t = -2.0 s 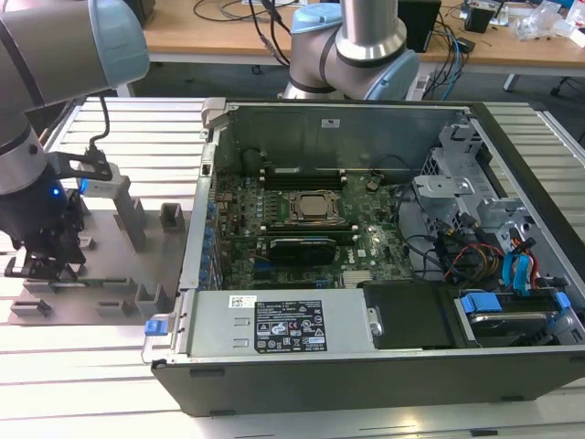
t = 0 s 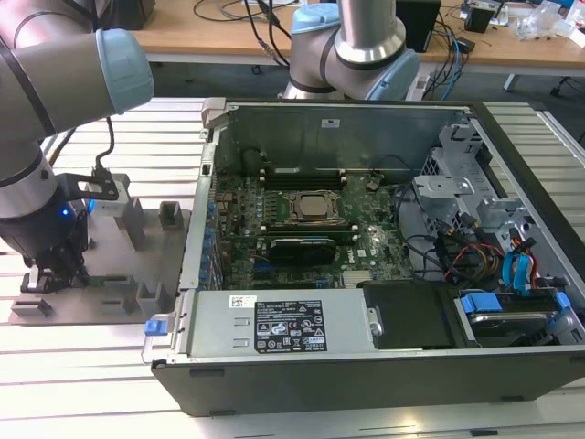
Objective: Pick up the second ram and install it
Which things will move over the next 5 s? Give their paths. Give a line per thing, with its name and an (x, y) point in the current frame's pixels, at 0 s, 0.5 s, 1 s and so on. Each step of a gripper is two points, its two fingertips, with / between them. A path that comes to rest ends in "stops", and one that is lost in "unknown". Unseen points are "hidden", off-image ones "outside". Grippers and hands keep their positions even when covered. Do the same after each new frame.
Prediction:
green RAM stick: (77, 282) (75, 280) (74, 278) (73, 277) (70, 274) (67, 270) (63, 264) (59, 257) (54, 250) (49, 244) (44, 238)
gripper: (83, 280)/(82, 282) (83, 280)/(82, 282) (83, 280)/(82, 282) (80, 277)/(79, 279) (77, 272)/(76, 275) (73, 266)/(72, 269) (69, 261)/(68, 263) (65, 255)/(64, 257) (61, 249)/(59, 251) (56, 242)/(55, 245) (51, 235)/(50, 238)

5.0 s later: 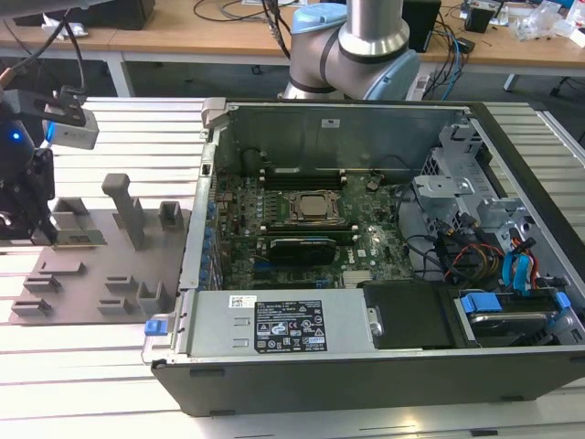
green RAM stick: (44, 238) (40, 232) (35, 226) (29, 218) (22, 209) (18, 204) (14, 198) (7, 188) (2, 178) (13, 174) (35, 174)
gripper: (51, 235)/(50, 238) (47, 229)/(46, 231) (42, 222)/(41, 224) (37, 214)/(35, 217) (32, 207)/(30, 210) (28, 201)/(26, 204) (23, 195)/(22, 198) (16, 184)/(14, 187) (8, 172)/(6, 174) (9, 171)/(7, 174) (49, 172)/(48, 174)

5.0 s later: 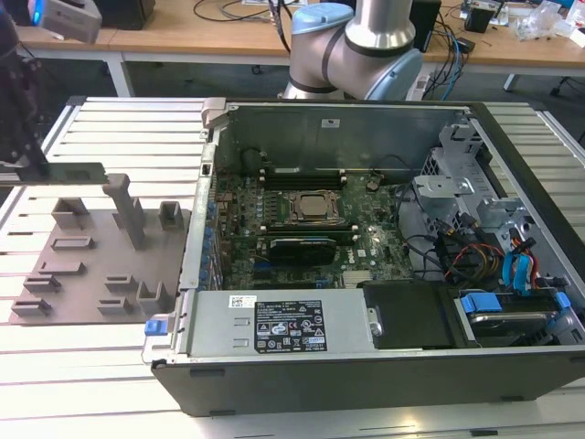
green RAM stick: (35, 174) (74, 174) (96, 173) (116, 173) (135, 173) (157, 173) (188, 172) (212, 171) (234, 170) (250, 170) (267, 170)
gripper: (49, 172)/(48, 174) (84, 171)/(83, 174) (109, 171)/(108, 174) (130, 171)/(128, 173) (148, 171)/(147, 173) (167, 171)/(166, 173) (196, 170)/(195, 173) (215, 169)/(215, 172) (240, 168)/(240, 170) (258, 165)/(258, 167) (276, 160)/(276, 163)

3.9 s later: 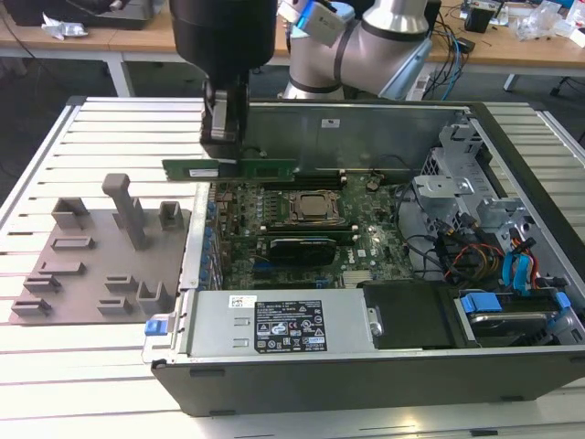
green RAM stick: (230, 170) (247, 170) (264, 170) (280, 169) (297, 169) (306, 169) (311, 168) (315, 168) (320, 168) (321, 170) (320, 177)
gripper: (236, 168)/(236, 170) (254, 166)/(254, 168) (273, 161)/(273, 163) (292, 166)/(292, 168) (304, 169)/(304, 172) (307, 165)/(307, 167) (320, 166)/(320, 169) (321, 166)/(321, 169) (322, 166)/(322, 169) (322, 170)/(322, 172) (321, 176)/(321, 178)

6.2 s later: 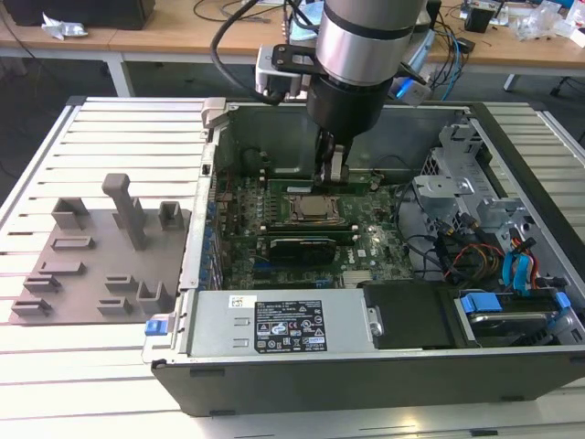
green RAM stick: (319, 187) (318, 193) (317, 201) (316, 206) (316, 211) (315, 216) (315, 218) (314, 219) stops
gripper: (319, 188)/(319, 190) (318, 194)/(318, 196) (317, 200)/(317, 202) (316, 205)/(316, 207) (315, 211)/(315, 213) (315, 216)/(315, 218) (314, 216)/(314, 219) (316, 213)/(316, 215) (313, 217)/(313, 219) stops

